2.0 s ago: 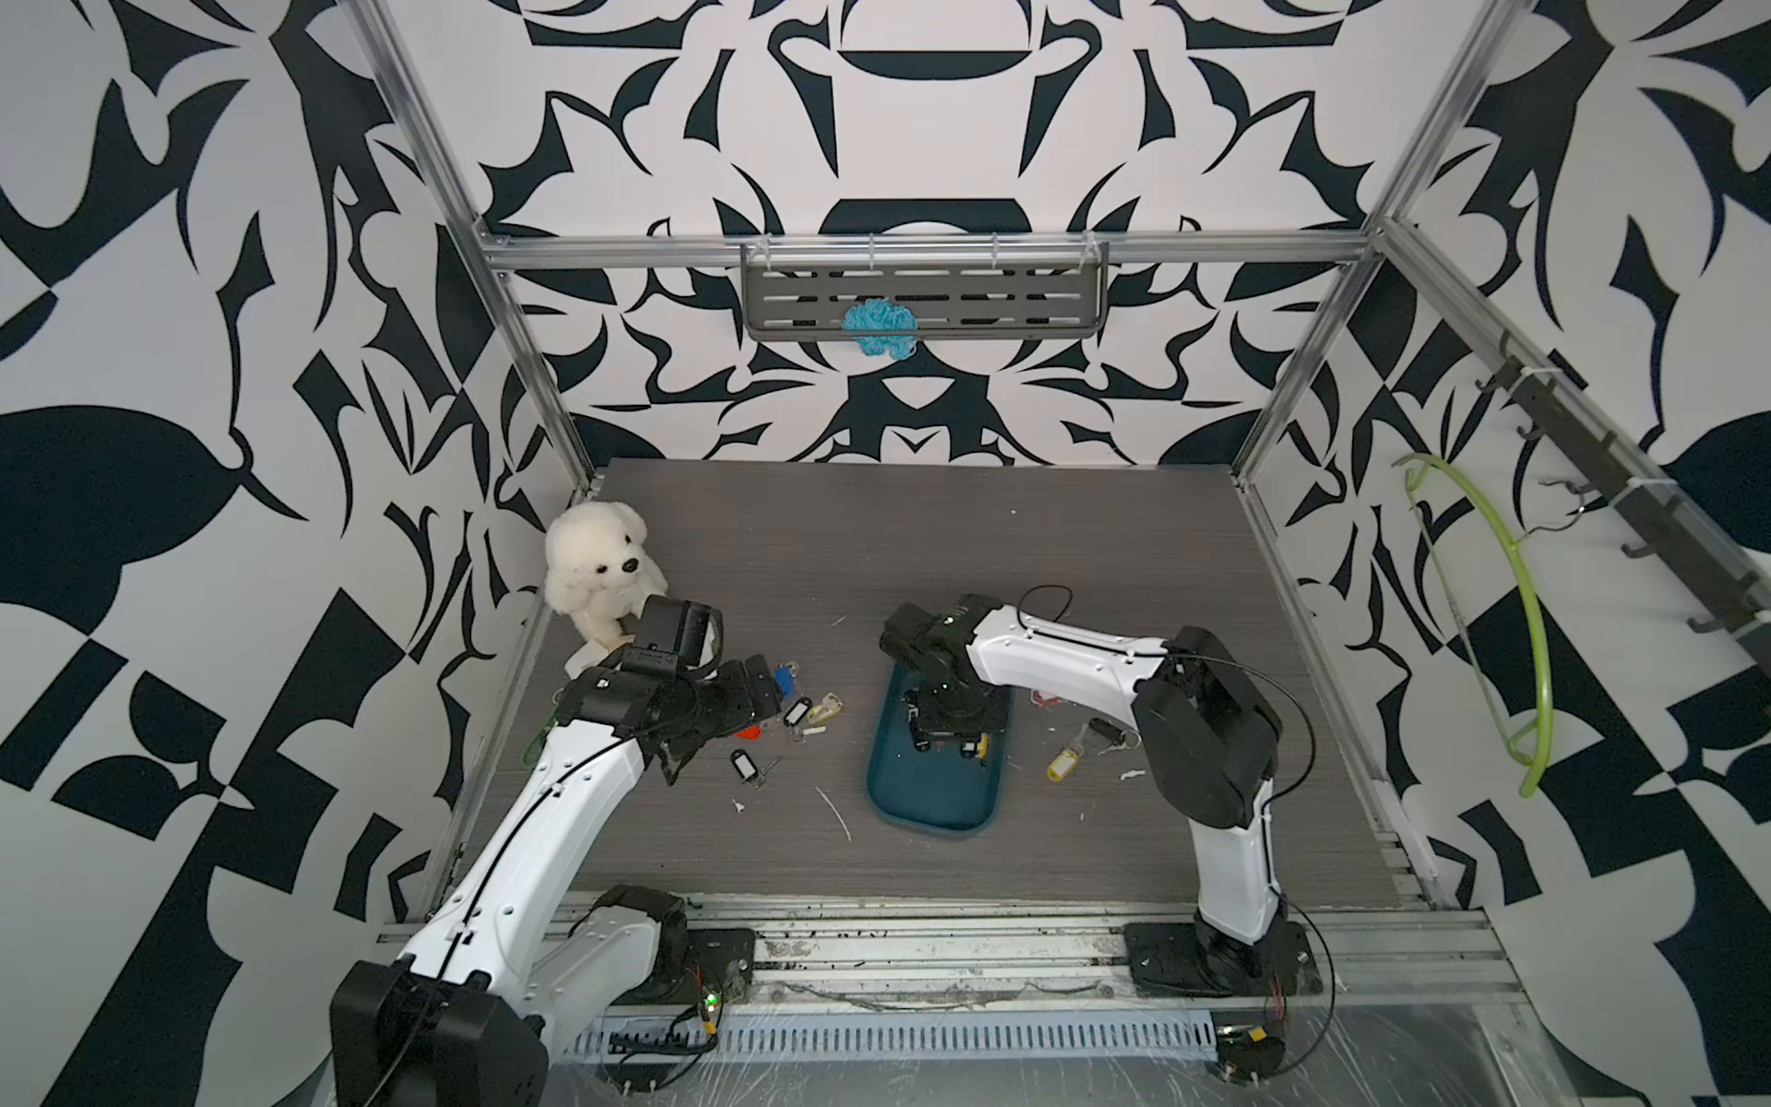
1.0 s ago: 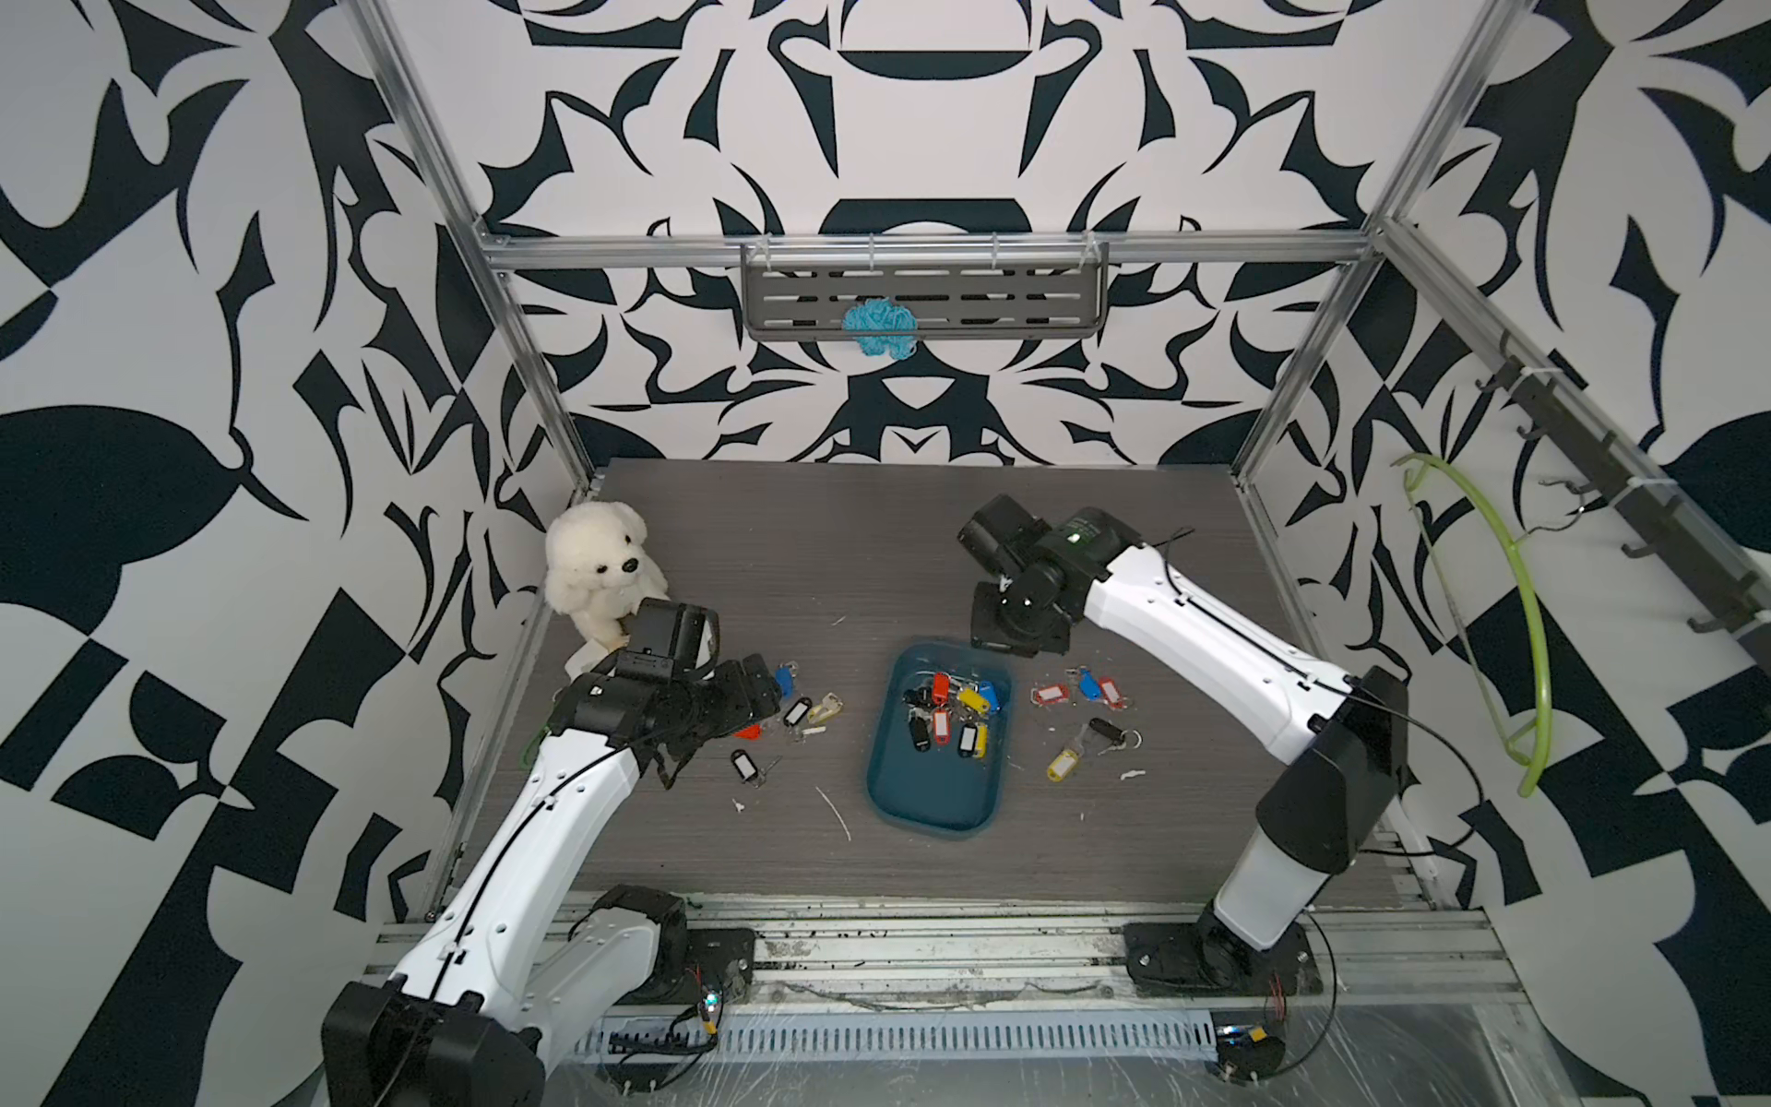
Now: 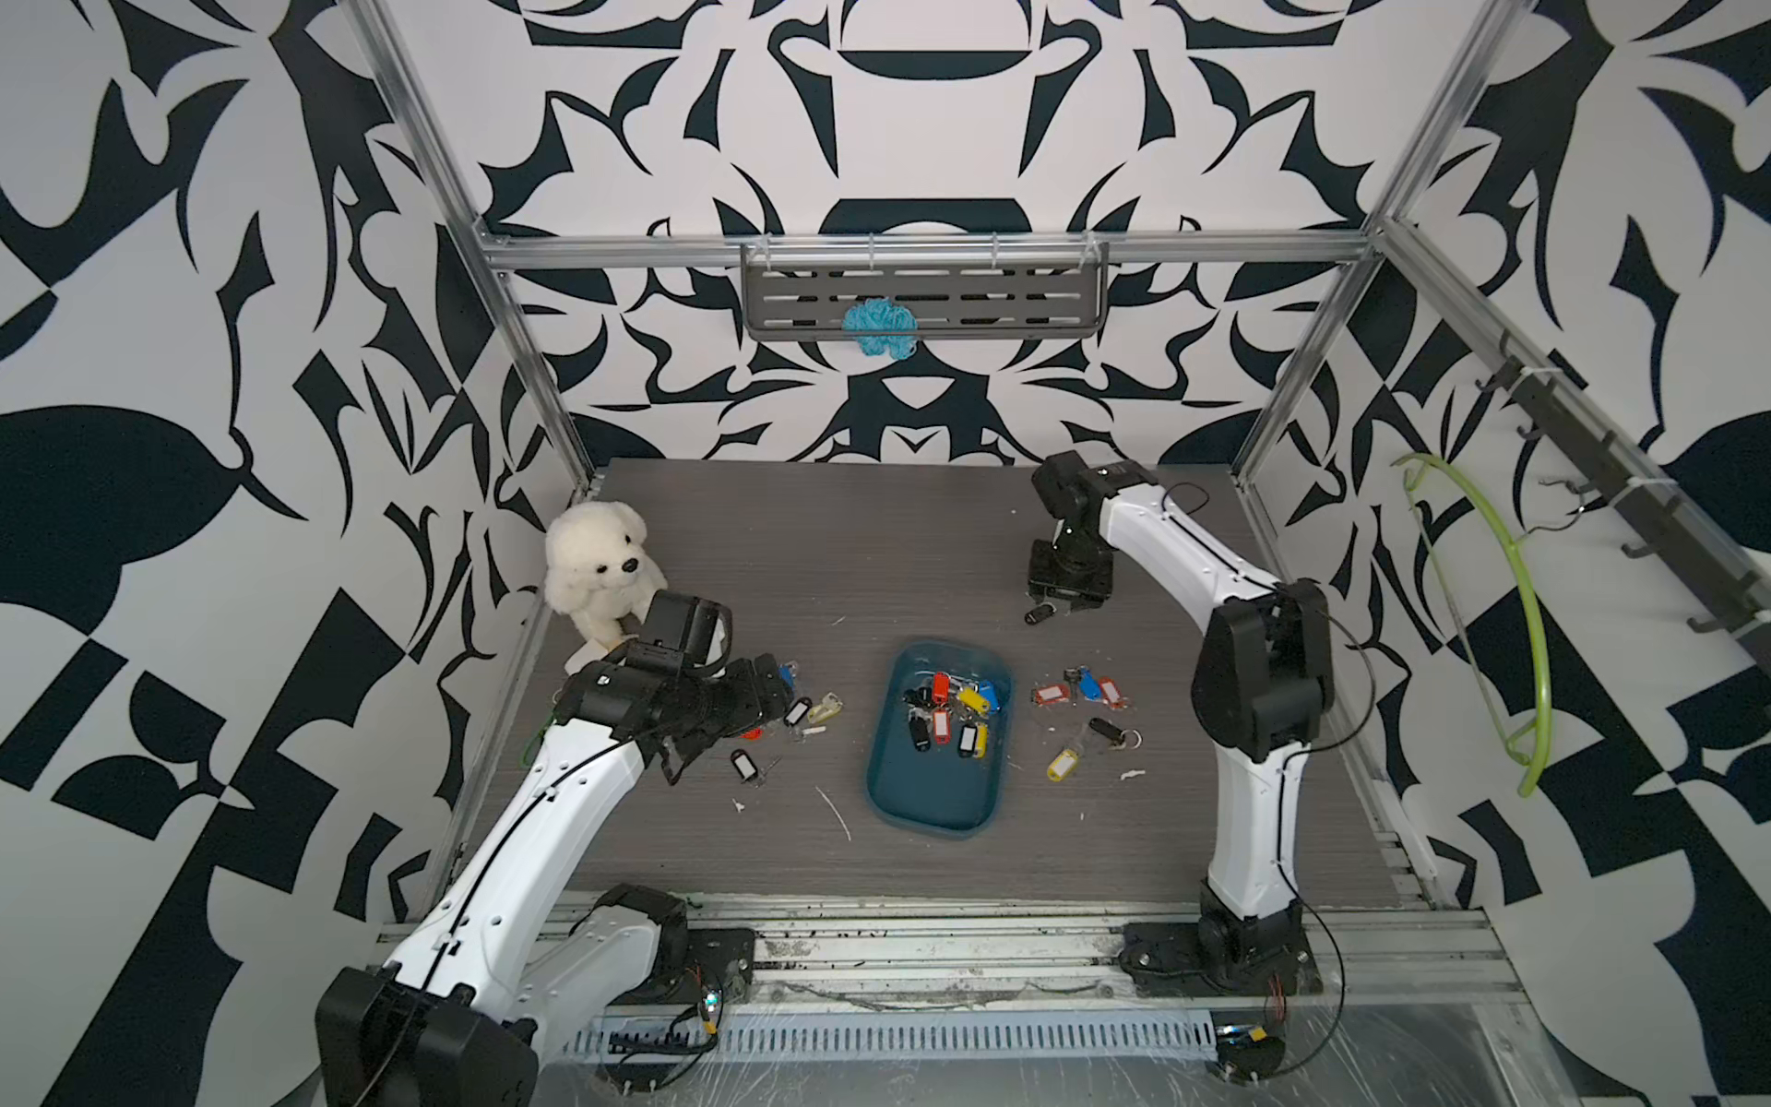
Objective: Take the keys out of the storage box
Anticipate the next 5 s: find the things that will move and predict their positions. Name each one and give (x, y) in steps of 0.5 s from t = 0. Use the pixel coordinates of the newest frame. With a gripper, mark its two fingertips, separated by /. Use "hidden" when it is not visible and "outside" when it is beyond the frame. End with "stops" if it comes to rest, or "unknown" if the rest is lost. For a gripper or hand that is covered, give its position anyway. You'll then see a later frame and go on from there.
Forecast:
robot's left gripper: (729, 725)/(792, 695) (827, 697)/(893, 693) (925, 718)/(975, 733) (944, 725)/(989, 742) (944, 741)/(983, 755) (951, 747)/(985, 757) (958, 749)/(981, 756) (960, 750)/(965, 752) (958, 744)/(962, 745) (948, 722)/(951, 723) (865, 646)/(868, 645)
robot's right gripper: (1036, 594)/(1068, 601) (1101, 659)/(1122, 666) (1105, 671)/(1125, 679) (1103, 672)/(1123, 680) (1105, 681)/(1125, 688) stops

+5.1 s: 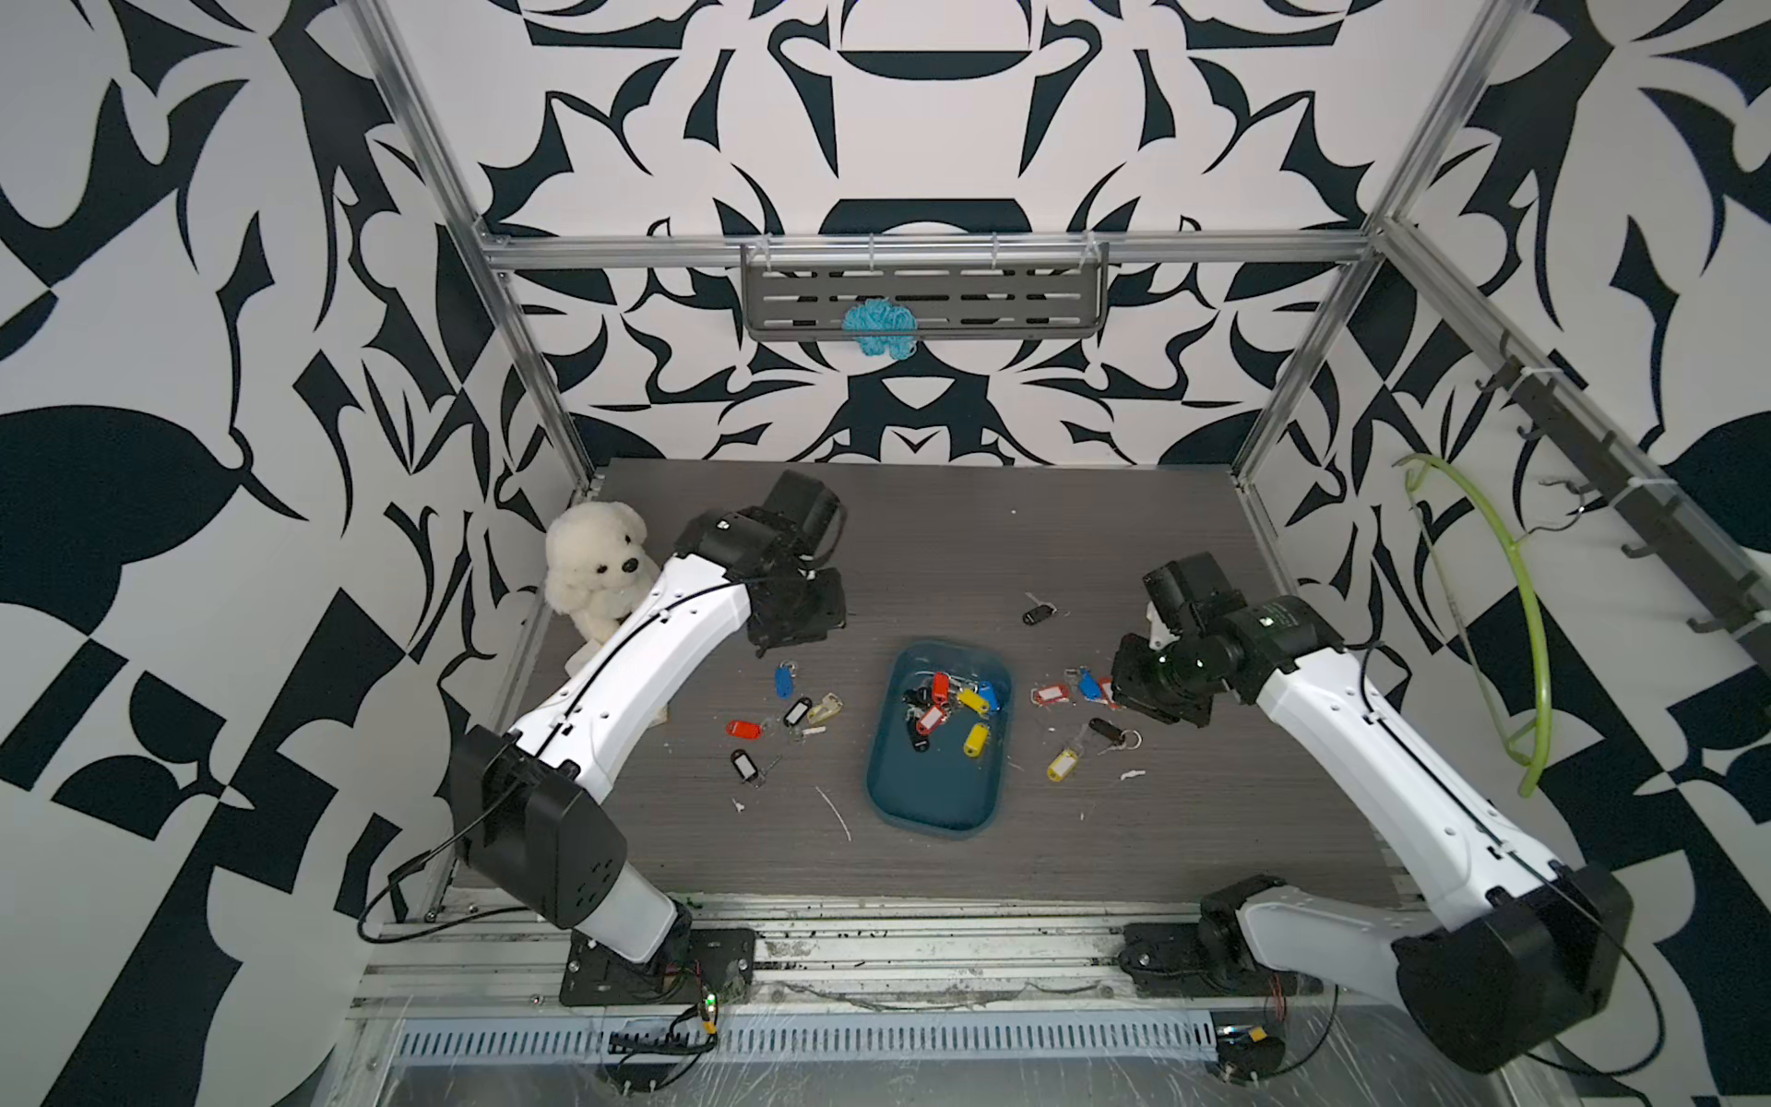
robot's left gripper: (820, 632)/(824, 632) (786, 660)/(789, 660) (779, 664)/(782, 663) (742, 663)/(772, 655) (753, 661)/(805, 644) (871, 698)/(918, 699) (909, 706)/(958, 718) (914, 716)/(952, 730) (924, 721)/(947, 729) (908, 715)/(954, 734) (908, 708)/(953, 727)
robot's right gripper: (1111, 690)/(1120, 694) (1106, 692)/(1115, 697) (1085, 702)/(1095, 707) stops

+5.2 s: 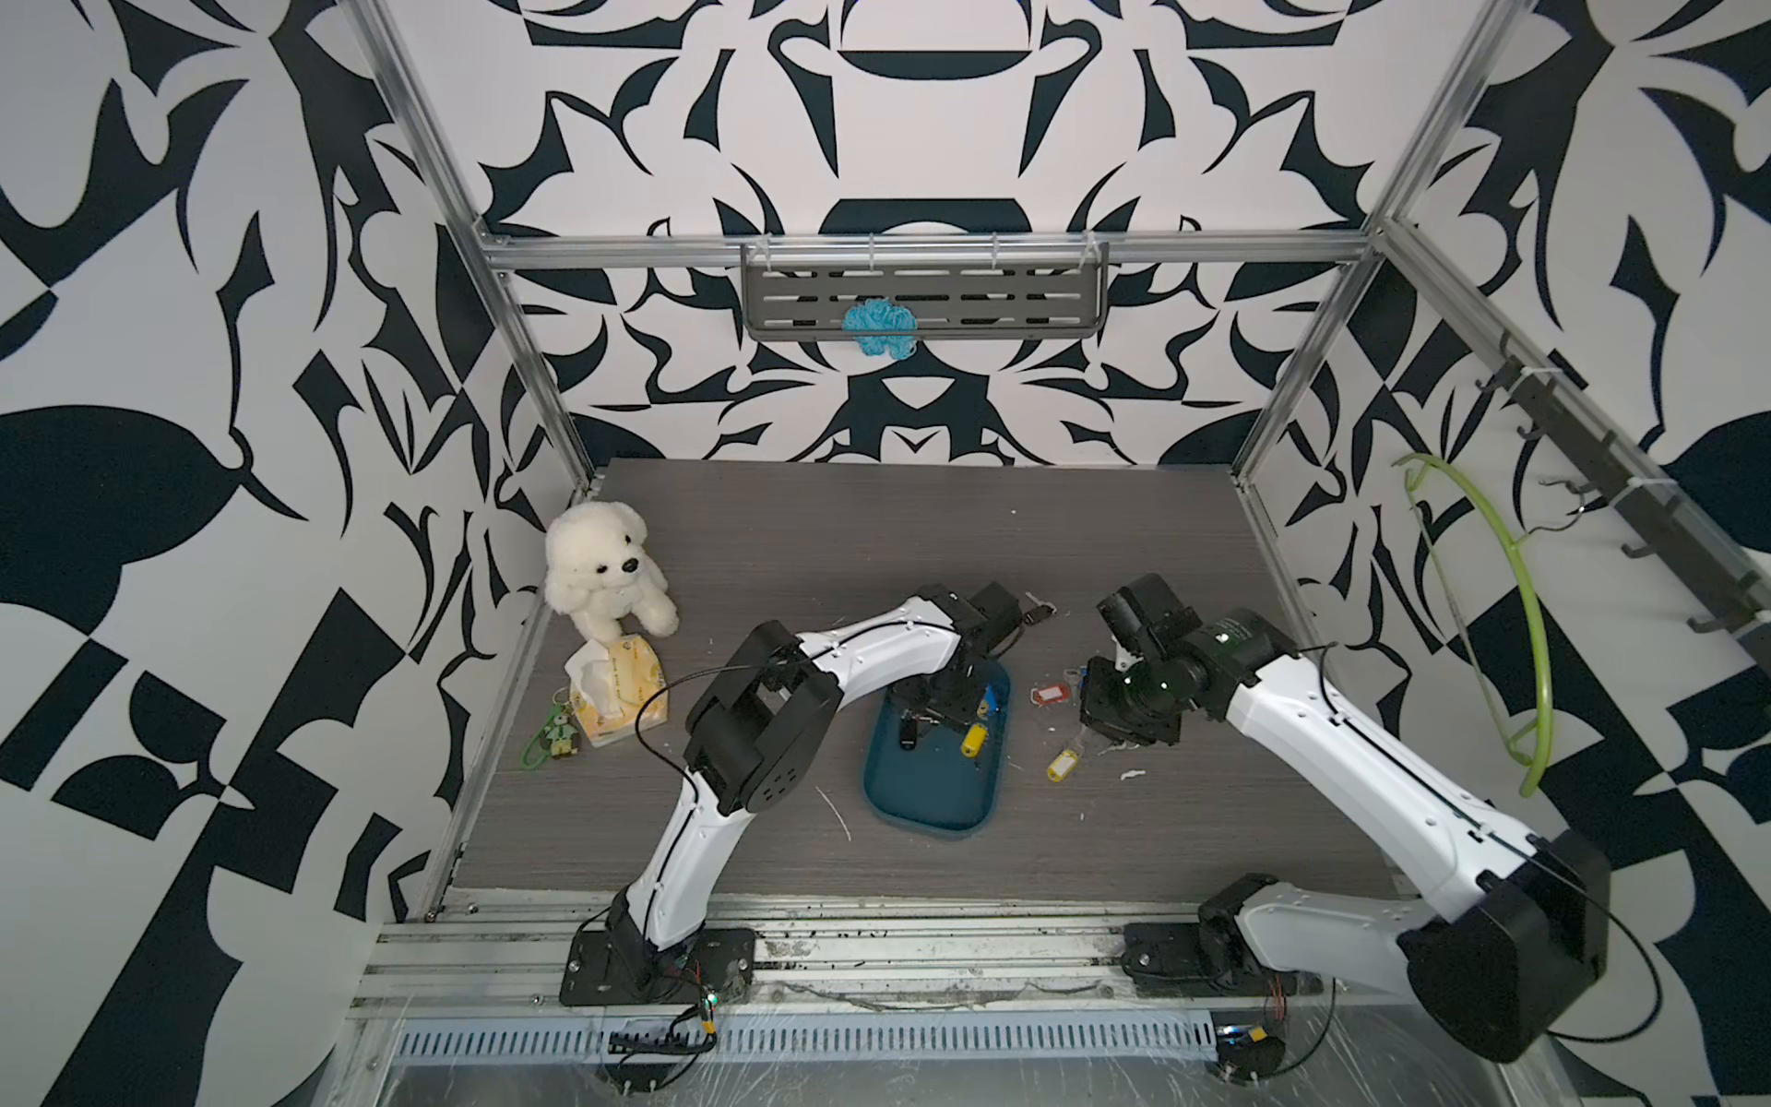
key with red and white tag: hidden hidden hidden (921, 725) (921, 725) (921, 725) hidden (919, 744) (917, 720) (902, 681) (809, 645)
key with black tag: (908, 731) (904, 733) (900, 736) (896, 739) (896, 739) (896, 739) (902, 750) (898, 763) stops
robot's left gripper: (918, 708)/(955, 726) (928, 713)/(947, 722) (924, 717)/(937, 723) (924, 694)/(924, 694) (904, 693)/(943, 710) (910, 717)/(944, 734) (915, 728)/(940, 741) (920, 730)/(934, 738) (916, 710)/(929, 716) (912, 661)/(923, 665) (798, 615)/(805, 616)

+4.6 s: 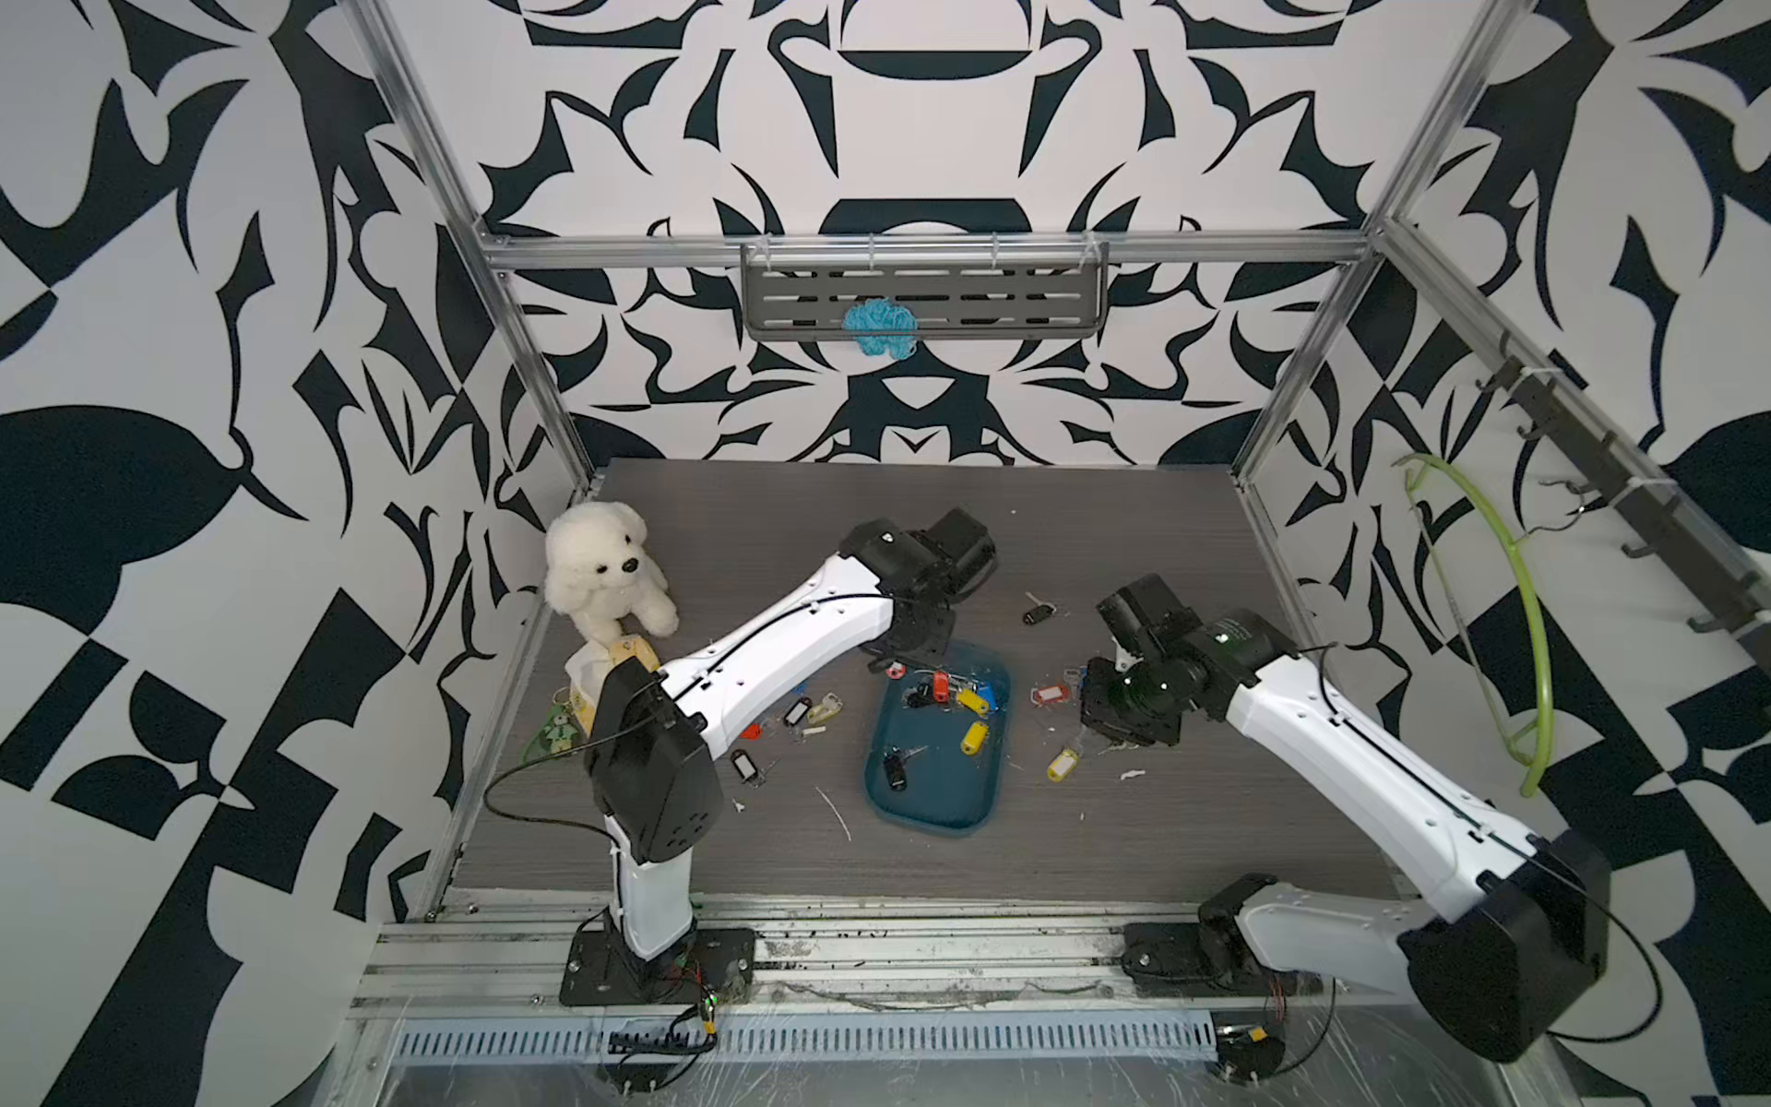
key with red and white tag: (896, 670) (778, 637) (782, 666) (783, 678) hidden hidden hidden hidden hidden hidden hidden
robot's left gripper: (896, 645)/(906, 648) (773, 620)/(786, 620) (772, 638)/(811, 640) (754, 627)/(808, 625) (777, 661)/(826, 656) (770, 678)/(832, 668) (762, 660)/(825, 647) (761, 667)/(824, 654) stops
robot's right gripper: (1078, 714)/(1095, 721) (1078, 717)/(1096, 724) (1078, 718)/(1096, 725) (1078, 718)/(1096, 725) (1064, 723)/(1084, 730) (1007, 725)/(1033, 729) (919, 736)/(948, 738) (883, 775)/(904, 777) (927, 739)/(946, 743) (891, 752)/(912, 756) (880, 771)/(894, 776)

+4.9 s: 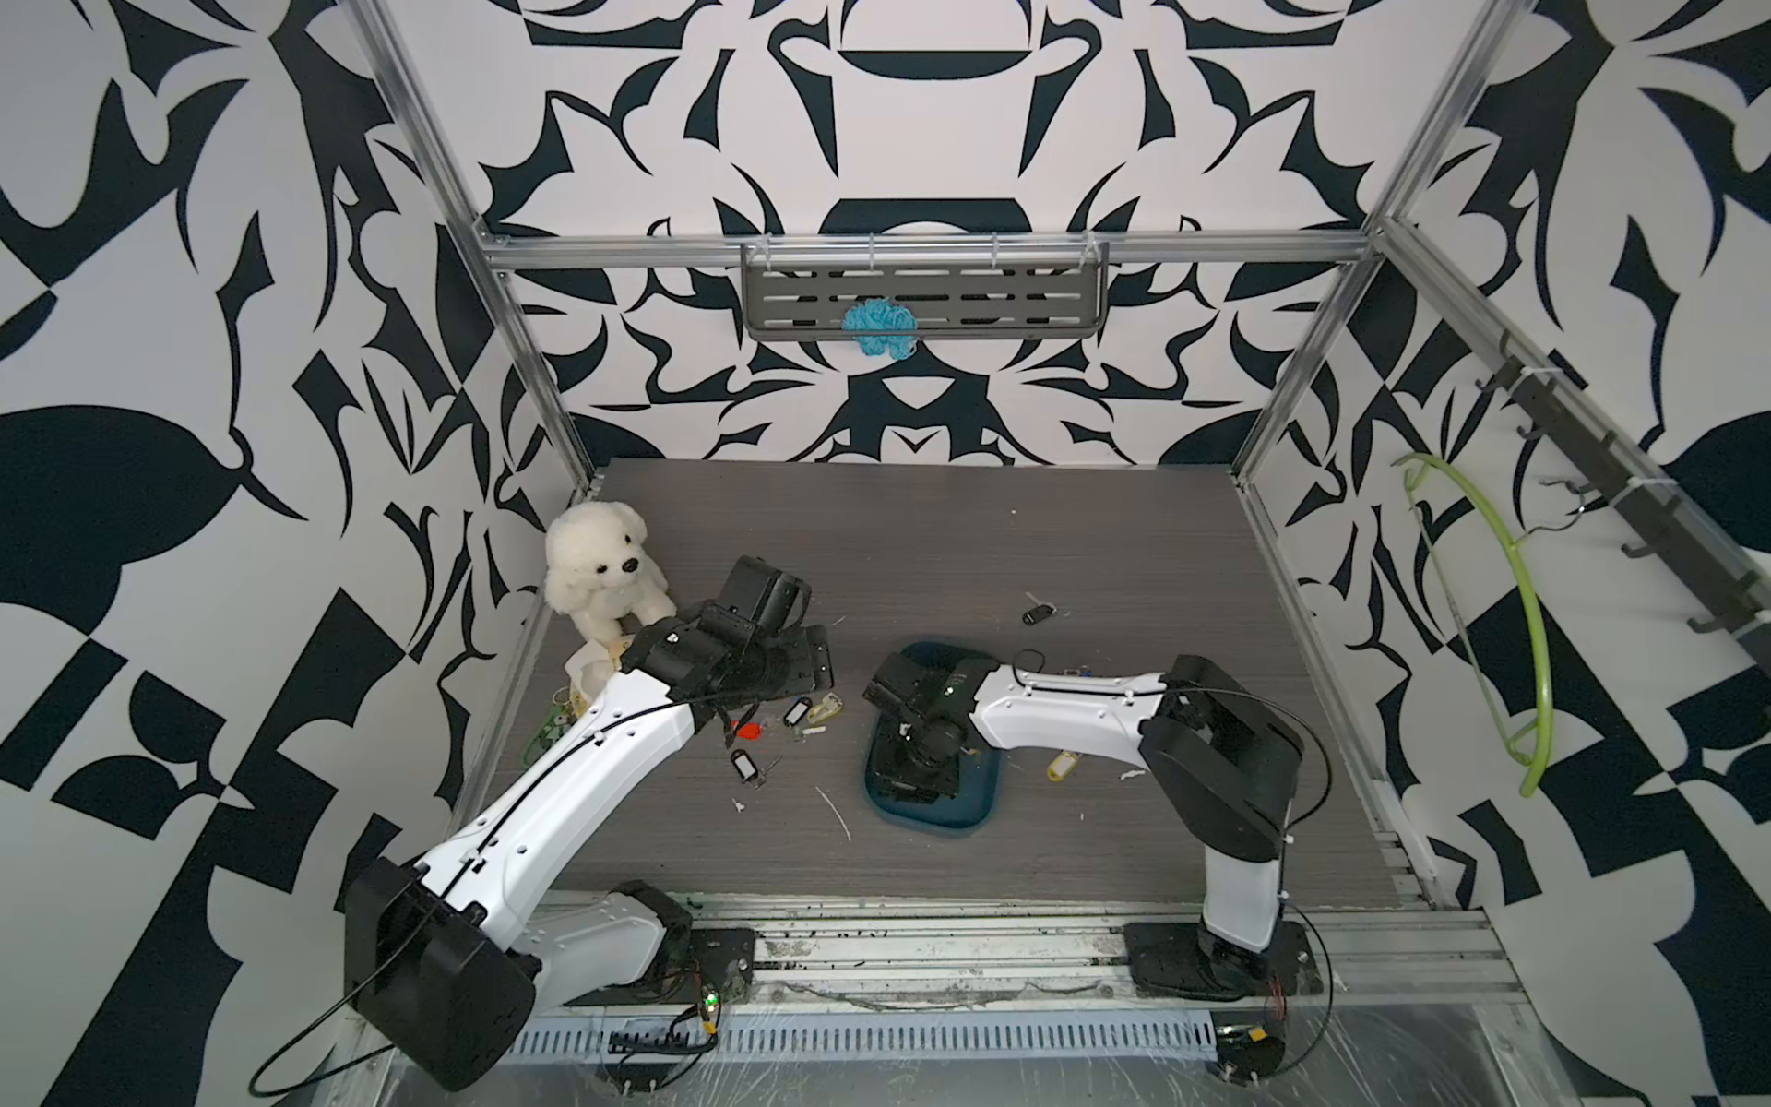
robot's right gripper: (880, 787)/(895, 792) (926, 726)/(943, 734) (910, 719)/(939, 727) (904, 739)/(925, 751) (898, 733)/(919, 749) (892, 732)/(910, 747) (890, 728)/(907, 742) (889, 720)/(905, 733) stops

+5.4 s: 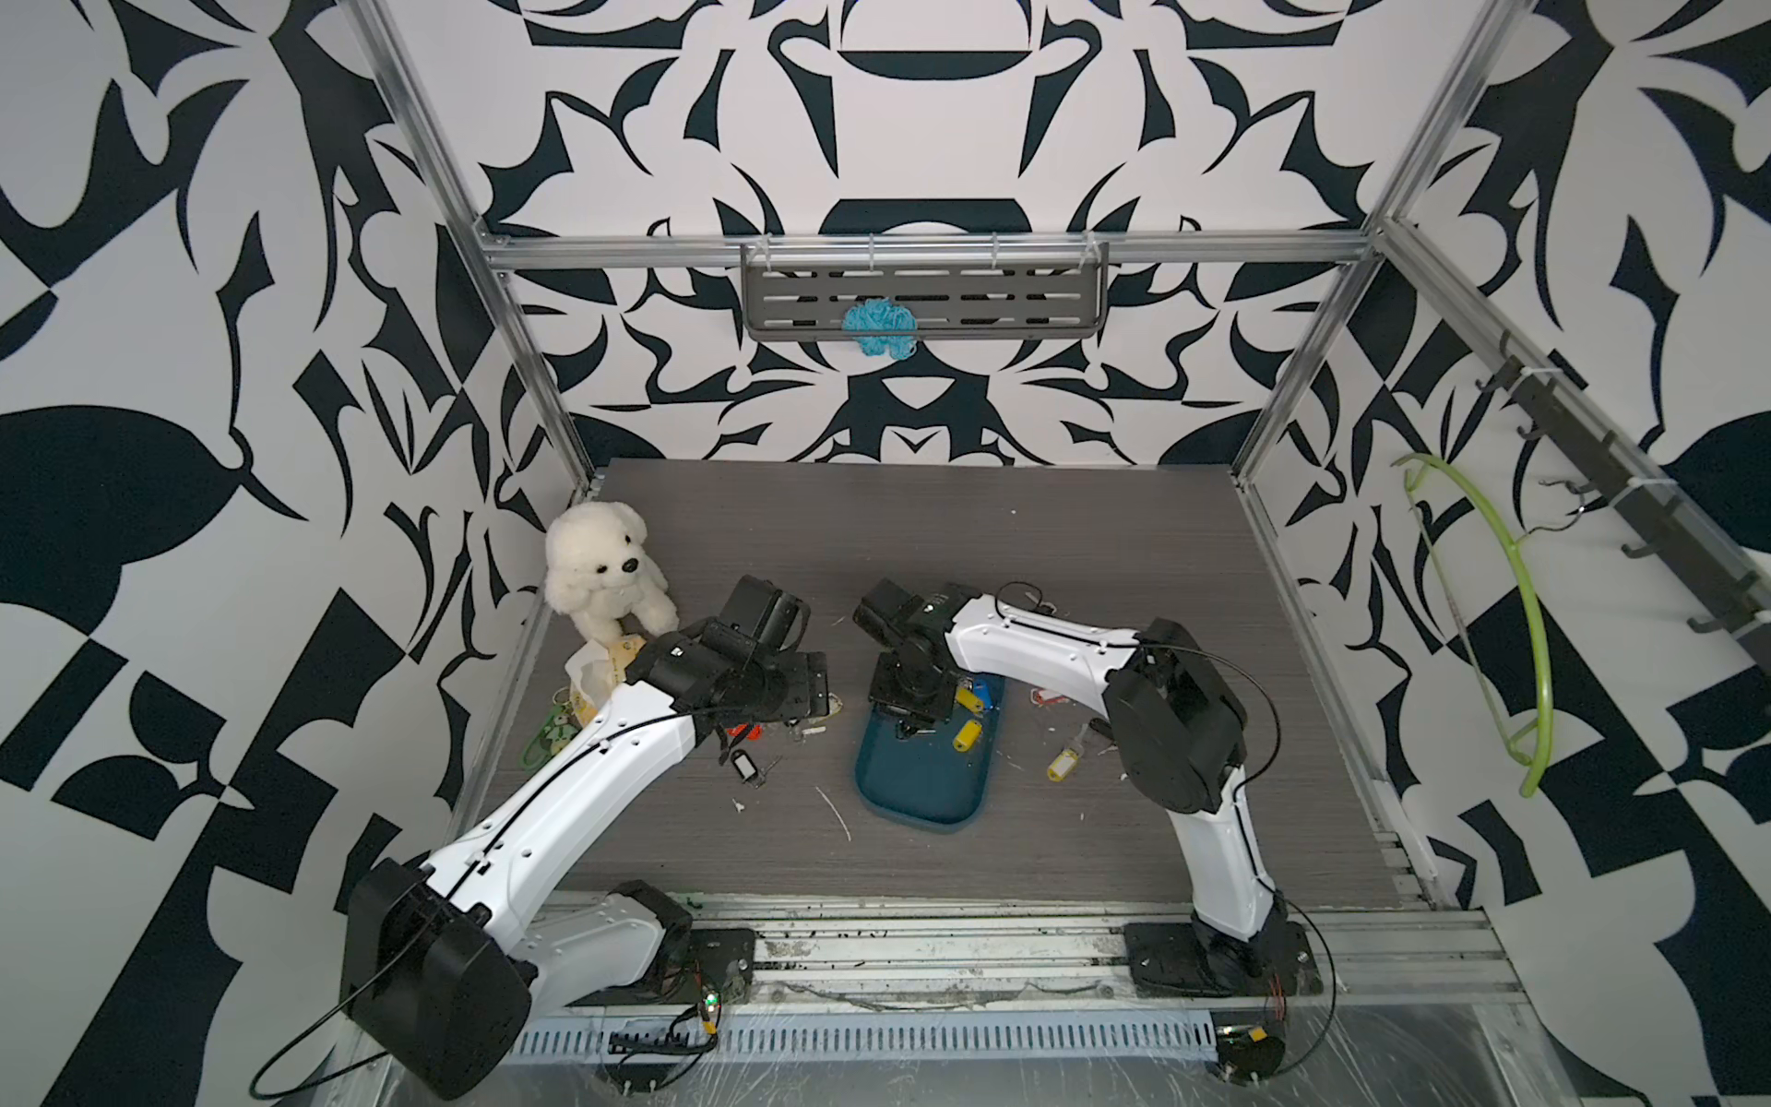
key with black tag: hidden hidden hidden hidden hidden (928, 702) (975, 666) (1055, 649) (1075, 658) stops
robot's left gripper: (762, 697)/(825, 689) (762, 698)/(825, 690) (762, 698)/(825, 690) (762, 698)/(825, 690) (762, 699)/(826, 691) (762, 699)/(826, 691) (764, 700)/(827, 692) (771, 703)/(833, 694) (805, 675)/(867, 670) (914, 667)/(915, 667) (954, 664)/(955, 664)
robot's right gripper: (885, 713)/(902, 718) (888, 719)/(909, 725) (893, 720)/(921, 726) (902, 728)/(920, 731) (909, 725)/(909, 725) (909, 688)/(909, 688) (969, 636)/(969, 636) (1055, 638)/(1055, 638) (1059, 621)/(1079, 629) (1110, 667)/(1110, 668) (1115, 672)/(1115, 672)

